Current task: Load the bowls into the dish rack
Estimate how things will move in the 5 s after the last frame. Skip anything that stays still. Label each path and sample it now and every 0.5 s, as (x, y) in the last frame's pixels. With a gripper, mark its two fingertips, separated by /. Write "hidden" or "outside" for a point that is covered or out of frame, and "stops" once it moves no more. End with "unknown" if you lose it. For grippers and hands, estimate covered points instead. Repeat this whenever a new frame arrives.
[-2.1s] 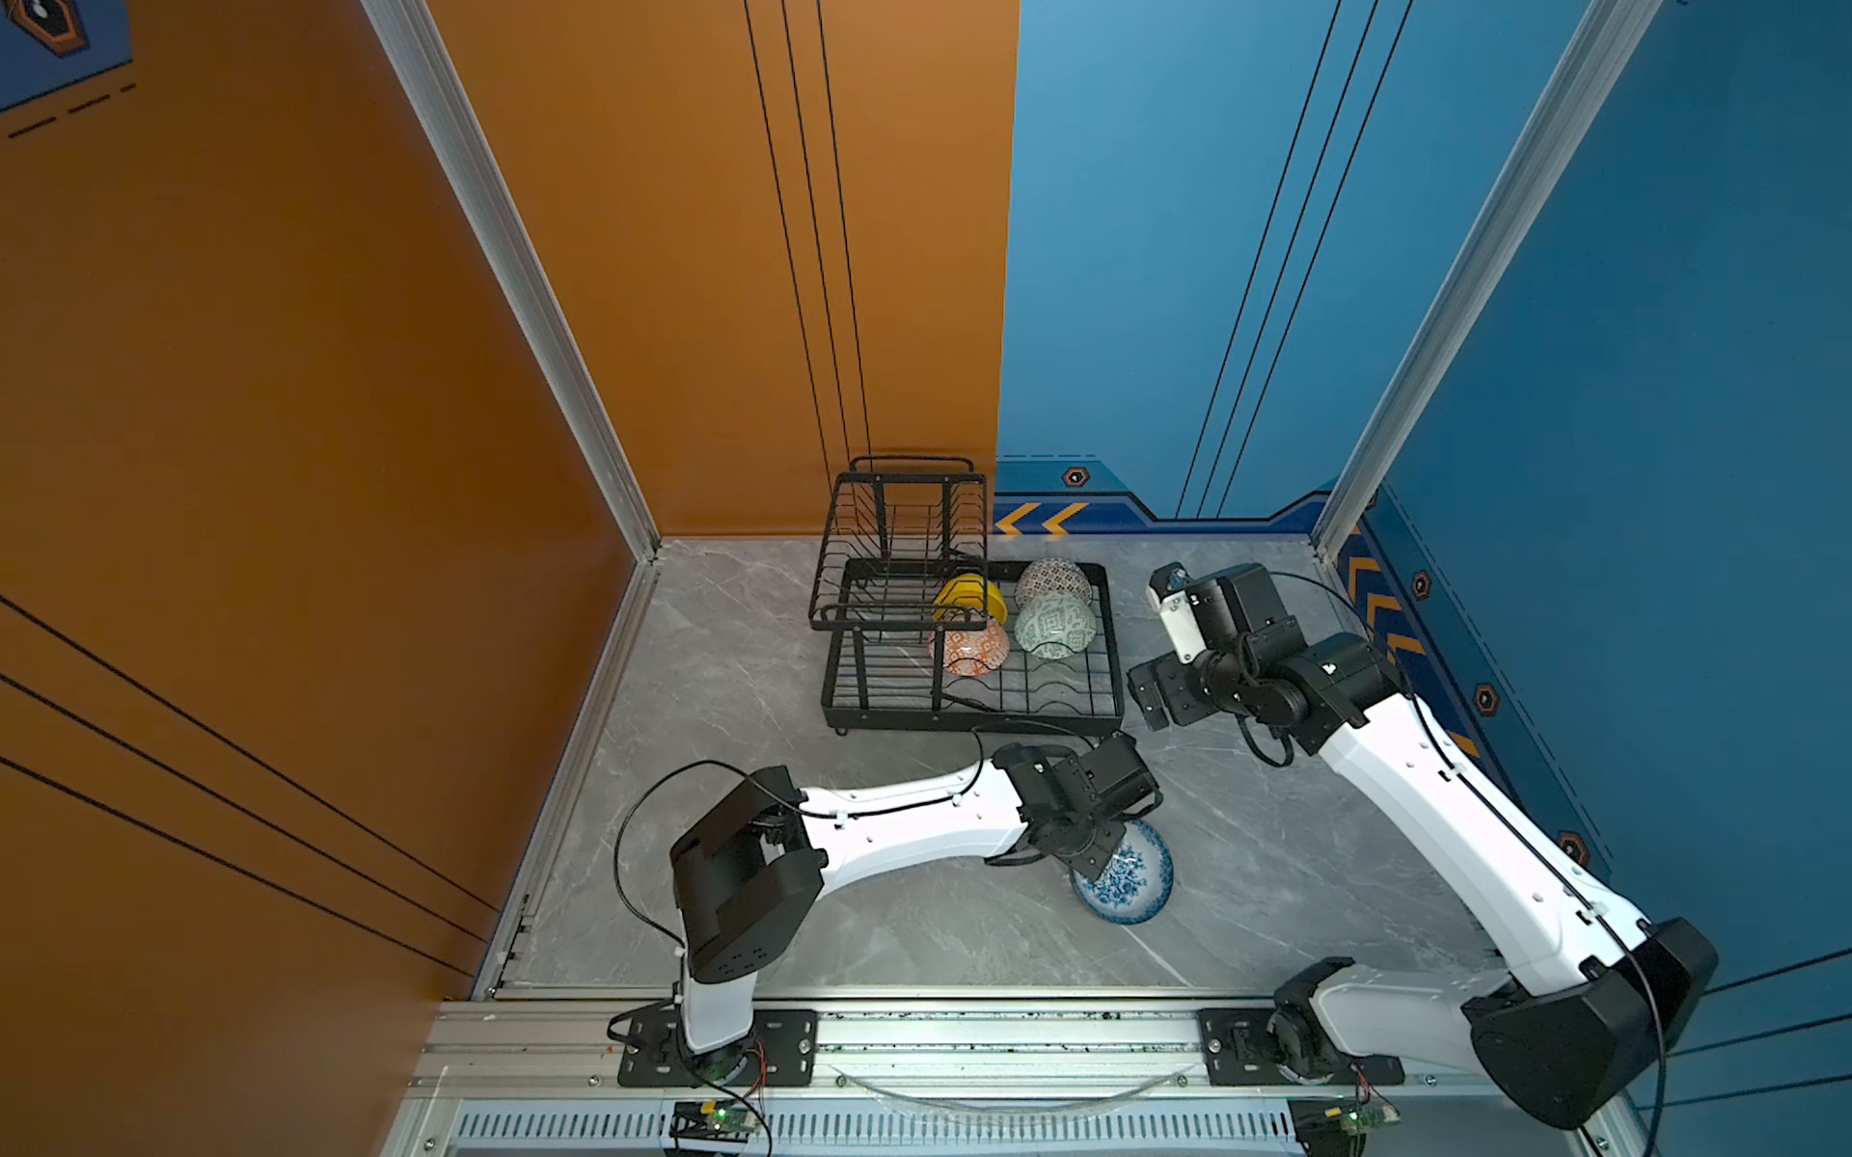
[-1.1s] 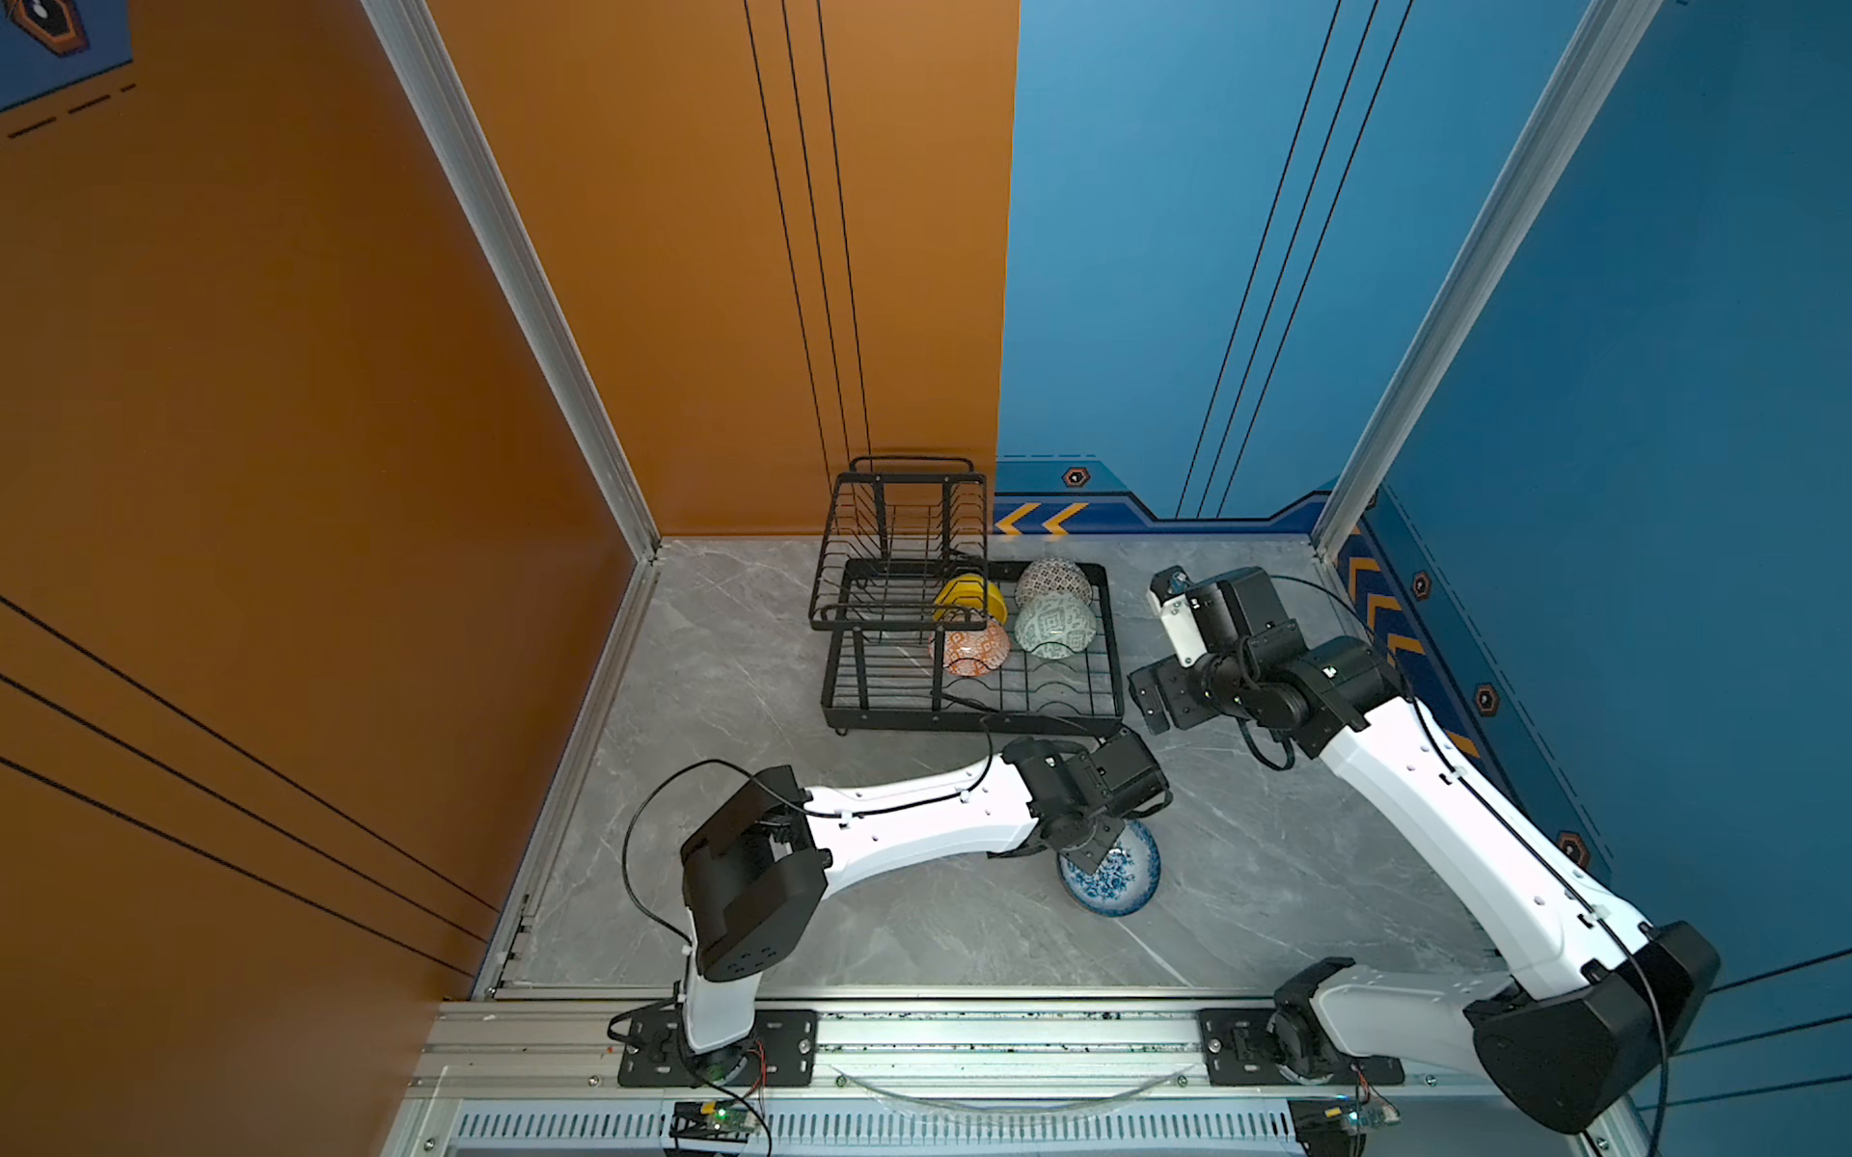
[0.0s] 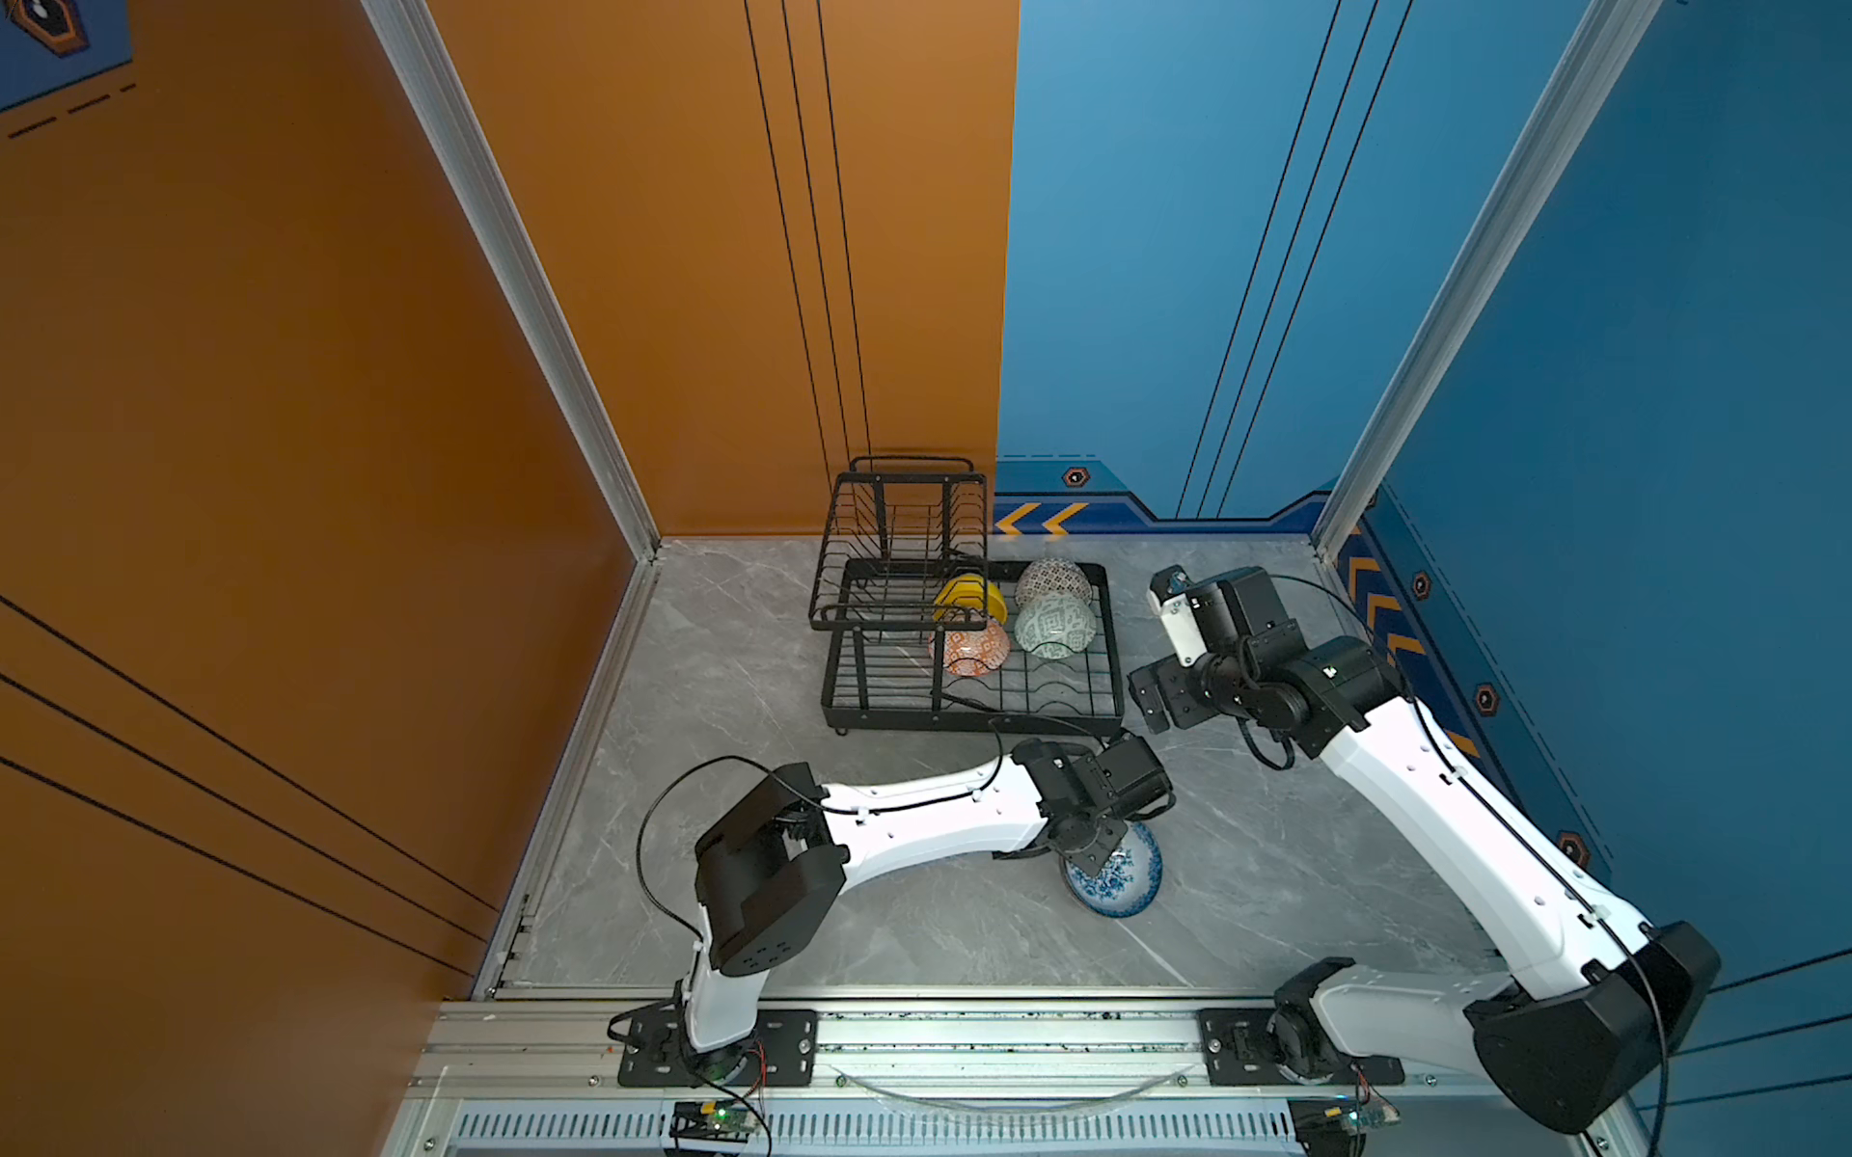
blue and white floral bowl: (1114, 868) (1109, 858) (1094, 815) (1074, 753) (1053, 688) (1050, 674) (1047, 662) (1050, 658) (1050, 655) (1036, 664) (1018, 673)
robot's left gripper: (1076, 828)/(1080, 831) (1071, 817)/(1075, 820) (1058, 782)/(1062, 785) (998, 685)/(1003, 687) (1008, 661)/(1013, 663) (995, 648)/(1000, 649) (1002, 642)/(1007, 643) (944, 644)/(1021, 674) (891, 634)/(970, 659) stops
robot's right gripper: (1138, 690)/(1213, 656) (1140, 688)/(1216, 655) (1169, 665)/(1248, 647) (1118, 675)/(1189, 658) (1069, 690)/(1125, 677) (1071, 661)/(1103, 660) (1082, 656)/(1087, 656) (1102, 648)/(1106, 647) (1083, 623)/(1087, 620) (1067, 619)/(1070, 615) (1049, 629)/(1051, 626)

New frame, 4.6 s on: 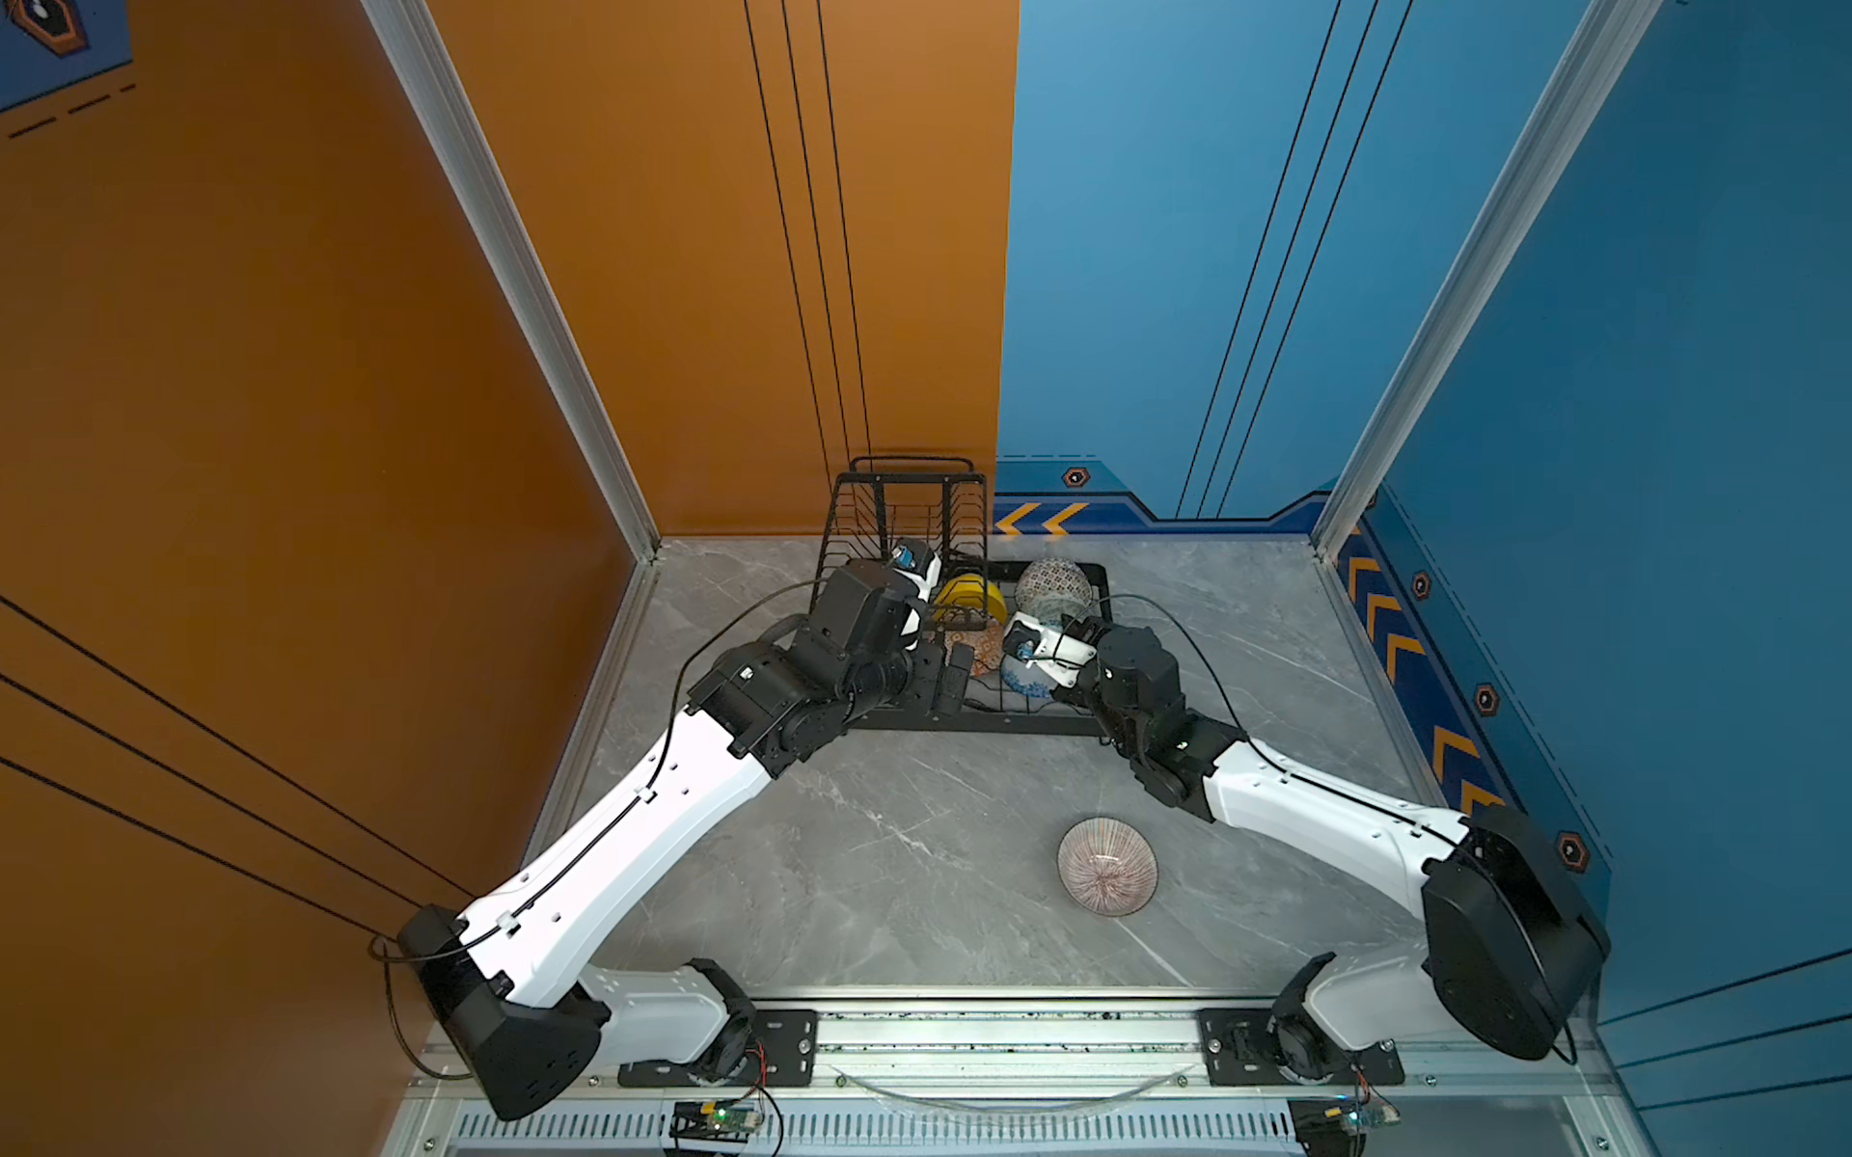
blue and white floral bowl: (1033, 665) (1014, 675) (999, 677) (989, 677) (984, 677) (982, 677) stops
robot's right gripper: (1064, 620)/(1066, 617) (1048, 629)/(1049, 626) (1025, 618)/(1026, 615) (1027, 619)/(1028, 616) (1031, 626)/(1032, 623) (1031, 625)/(1032, 622) (1029, 628)/(1030, 625) (1018, 635)/(1020, 633) (1008, 630)/(1010, 627) (996, 631)/(998, 628) (985, 639)/(987, 636)

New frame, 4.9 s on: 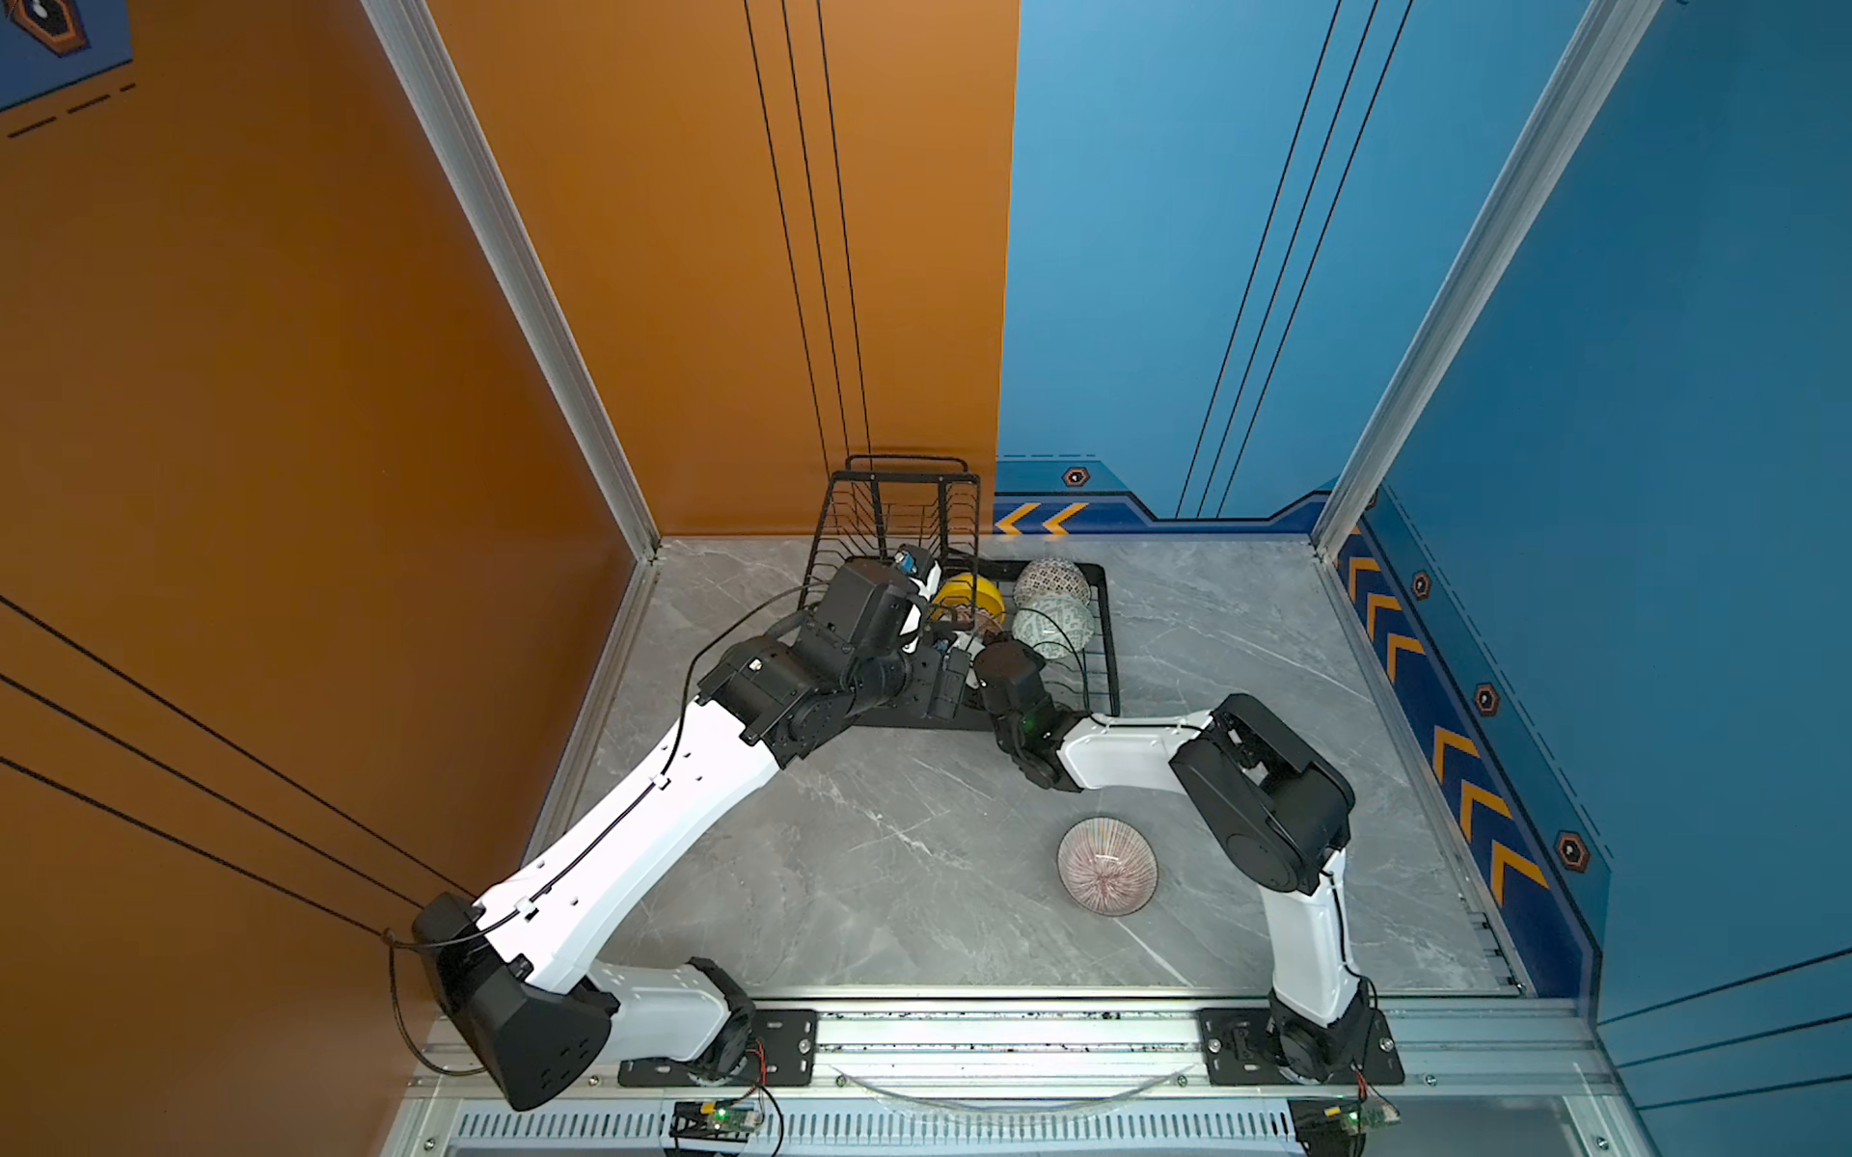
robot's left gripper: (890, 644)/(967, 670) (890, 645)/(967, 670) (891, 646)/(968, 672) (892, 647)/(968, 673) (894, 648)/(970, 674) (894, 648)/(970, 674) (894, 648)/(970, 674) (882, 669)/(958, 698) (904, 718)/(978, 754) (977, 785)/(1047, 819) (1017, 823)/(1080, 853)
robot's right gripper: (987, 636)/(989, 634) (985, 648)/(987, 645) (987, 653)/(992, 648) (986, 657)/(1000, 640) (980, 674)/(1021, 622) (992, 684)/(1031, 627) (1020, 688)/(1059, 629) (1063, 686)/(1121, 626) (1094, 679)/(1165, 632) stops

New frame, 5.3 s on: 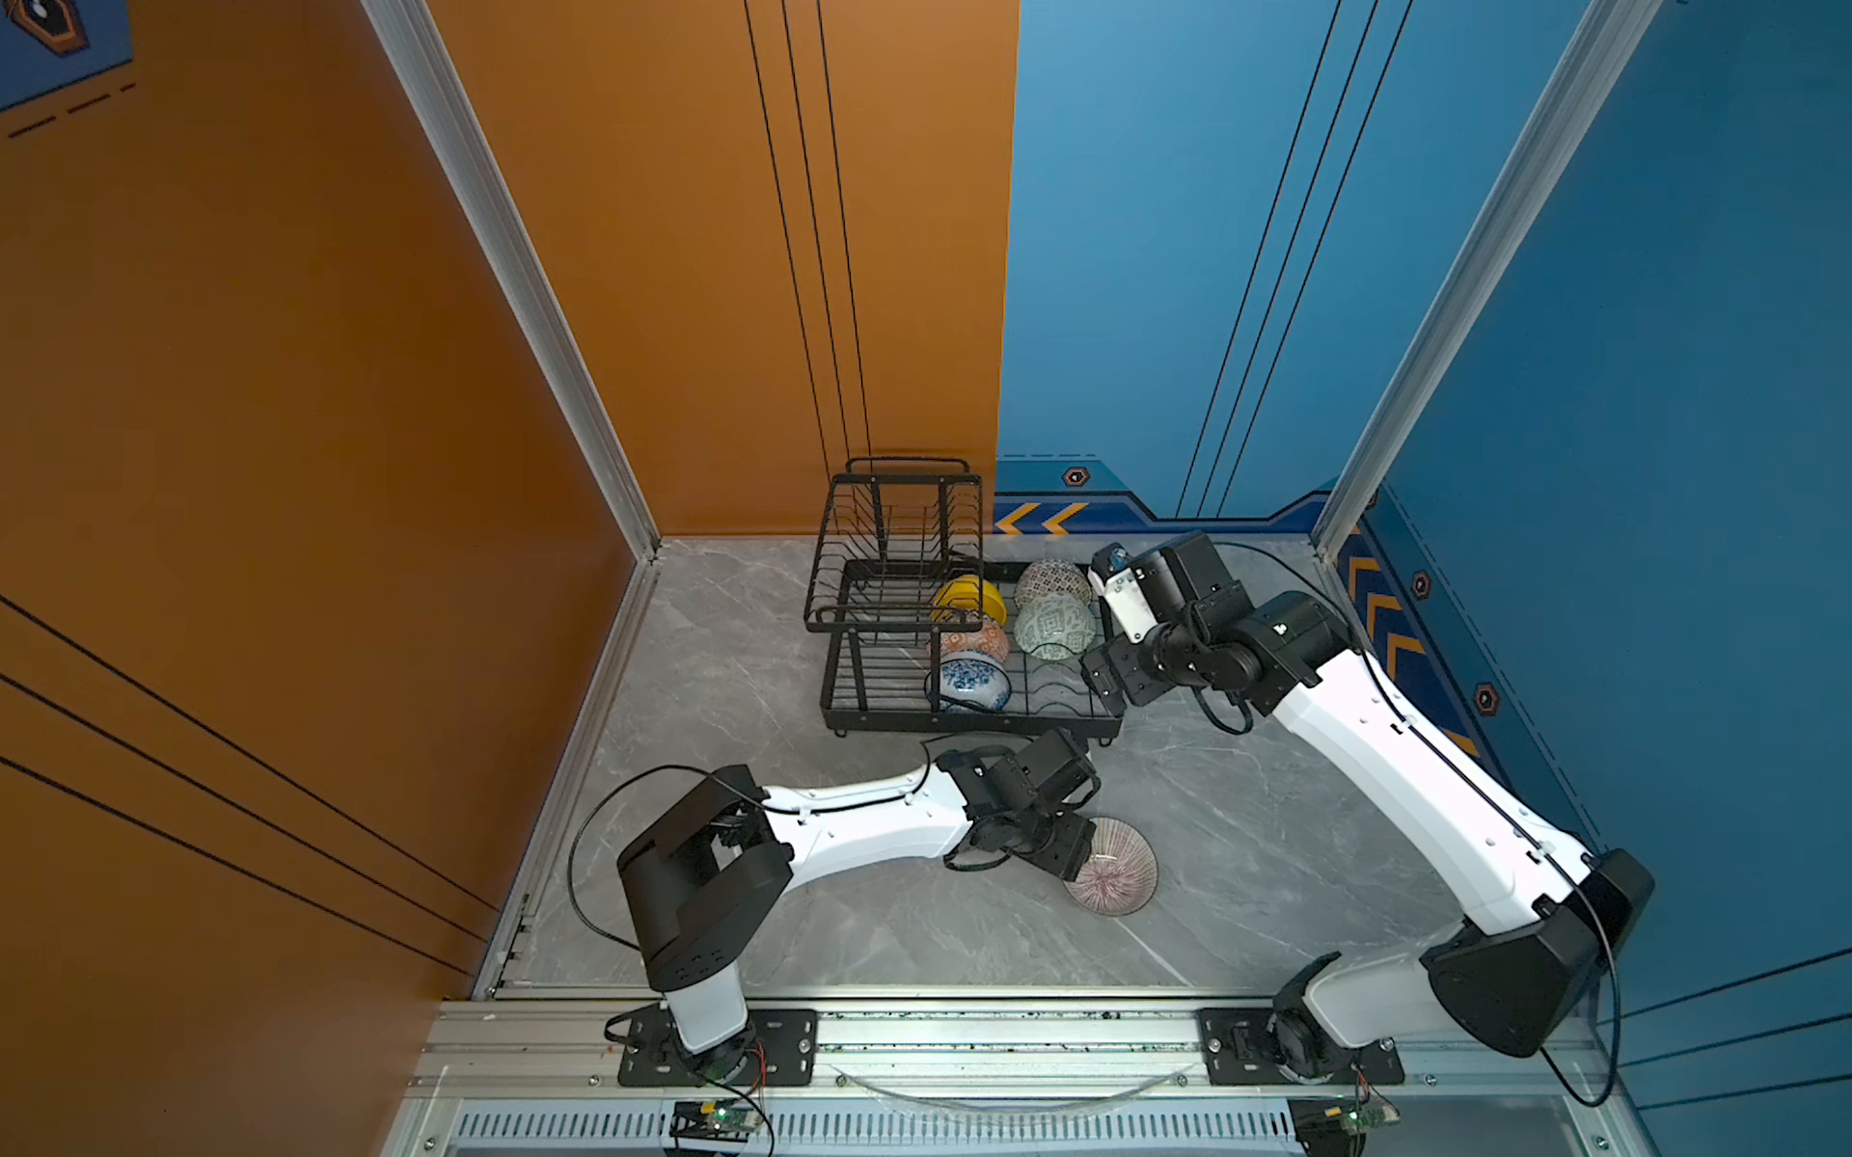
pink striped bowl: (1105, 865) (1106, 867) (1107, 869) (1108, 871) (1059, 824) (1022, 758) (1033, 706) (1034, 702) (1038, 698) (1045, 693) (1055, 690)
robot's left gripper: (1043, 835)/(1089, 858) (1064, 844)/(1091, 857) (1076, 855)/(1081, 857) (1074, 854)/(1079, 856) (1021, 803)/(1026, 805) (978, 737)/(984, 739) (987, 682)/(993, 684) (989, 675)/(995, 677) (993, 670)/(999, 672) (999, 665)/(1005, 667) (975, 652)/(1027, 670)
robot's right gripper: (1090, 676)/(1159, 633) (1093, 683)/(1162, 642) (1096, 684)/(1165, 642) (1097, 683)/(1167, 642) (1109, 679)/(1181, 639) (1103, 683)/(1175, 644) (1067, 692)/(1136, 659) (1051, 676)/(1107, 658) (1051, 679)/(1091, 668) (1061, 675)/(1072, 671) (1071, 672)/(1074, 671)

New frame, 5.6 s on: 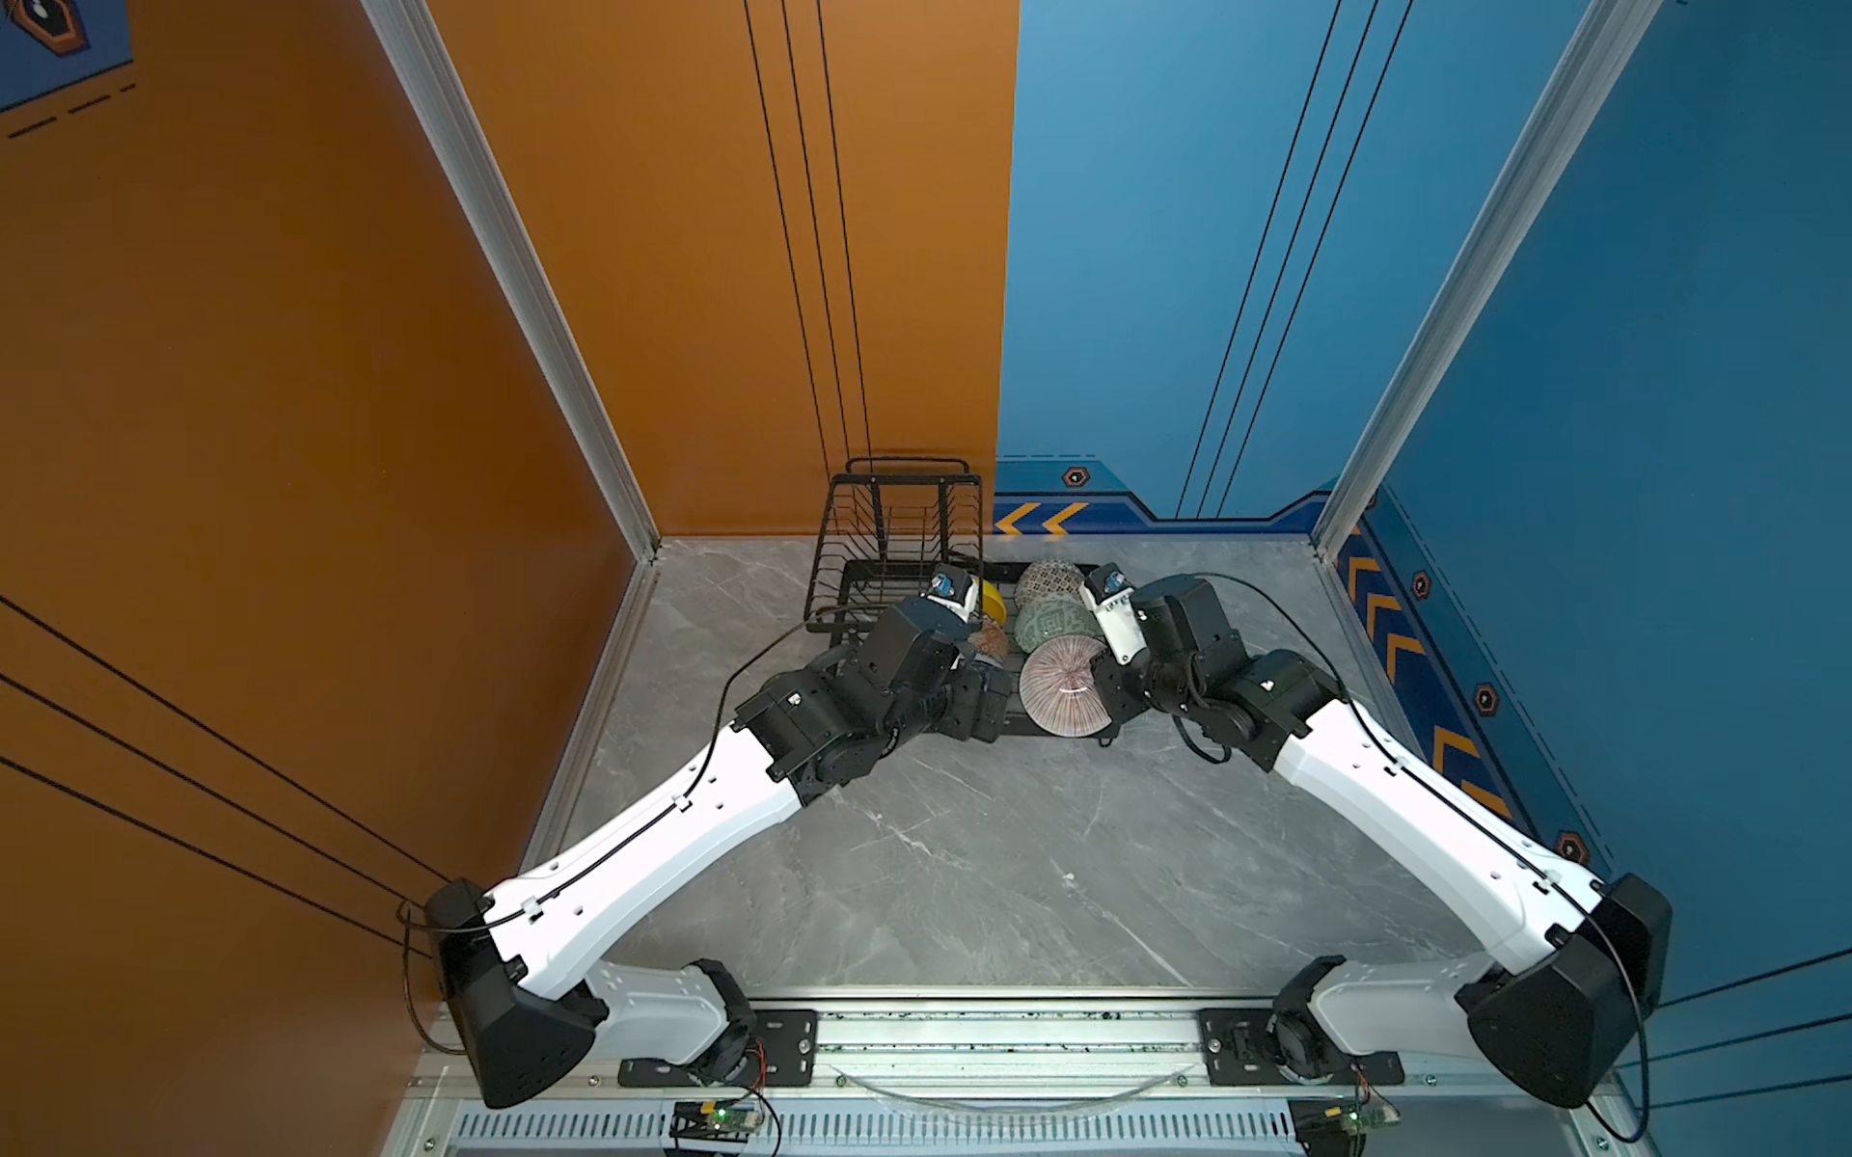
robot's left gripper: (926, 656)/(1006, 682) (920, 662)/(998, 691) (923, 664)/(1001, 695) (922, 665)/(999, 697) (921, 665)/(998, 695) (918, 668)/(994, 698) (916, 668)/(992, 698) (915, 671)/(990, 701) (915, 671)/(990, 701) (910, 678)/(985, 708) (827, 695)/(909, 721)
robot's right gripper: (1099, 660)/(1103, 657) (1096, 638)/(1099, 635) (1077, 624)/(1079, 621) (1072, 619)/(1074, 616) (1078, 618)/(1080, 616) (1071, 635)/(1073, 633) (1071, 644)/(1073, 641) (1065, 656)/(1076, 636) (1054, 669)/(1087, 614) (1064, 660)/(1103, 604) (1109, 660)/(1177, 610)

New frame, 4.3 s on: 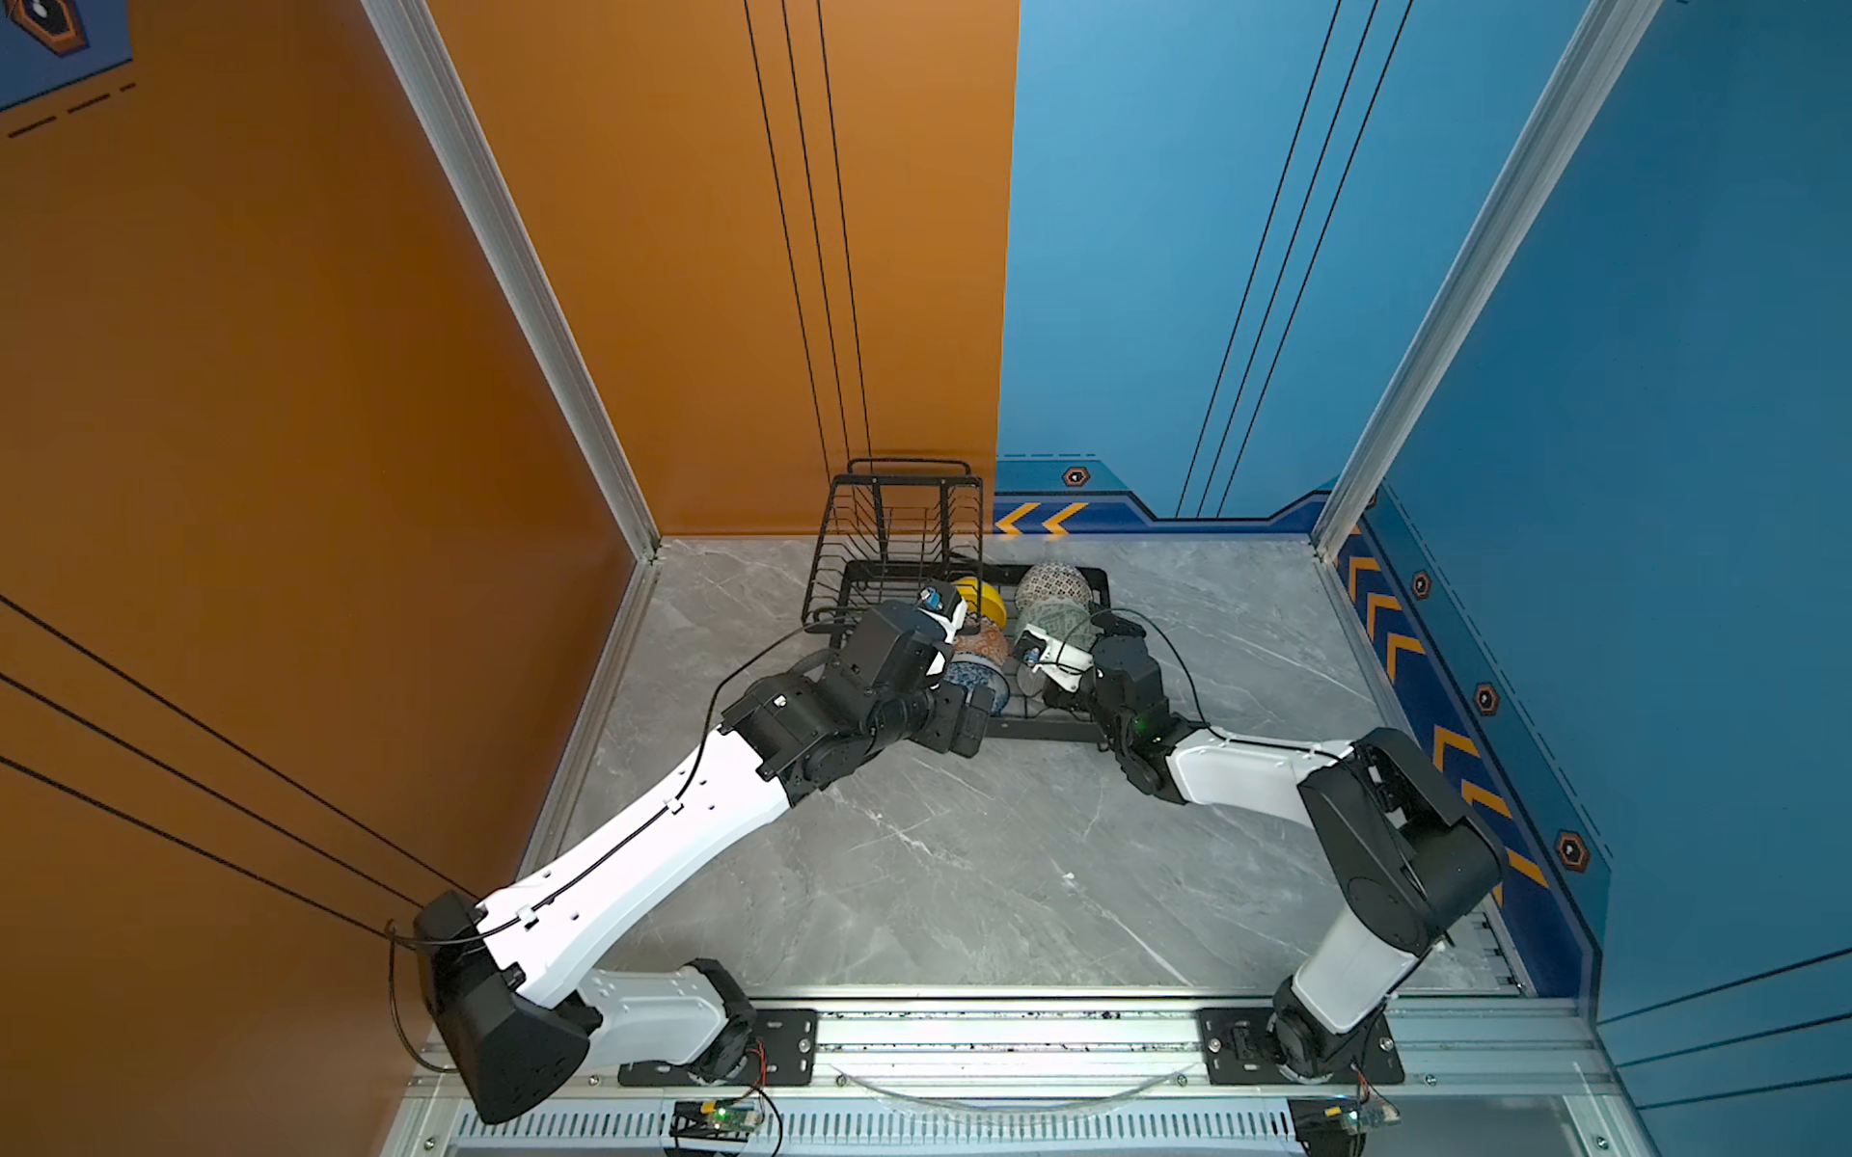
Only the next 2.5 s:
robot's left gripper: (914, 673)/(990, 703) (883, 678)/(961, 707) (757, 717)/(841, 731) (672, 751)/(751, 732) (706, 715)/(776, 704) (711, 707)/(780, 698)
robot's right gripper: (1057, 661)/(1093, 606) (1080, 662)/(1128, 605) (1172, 669)/(1259, 643) (1194, 716)/(1274, 715) (1210, 698)/(1286, 706) (1211, 683)/(1285, 694)

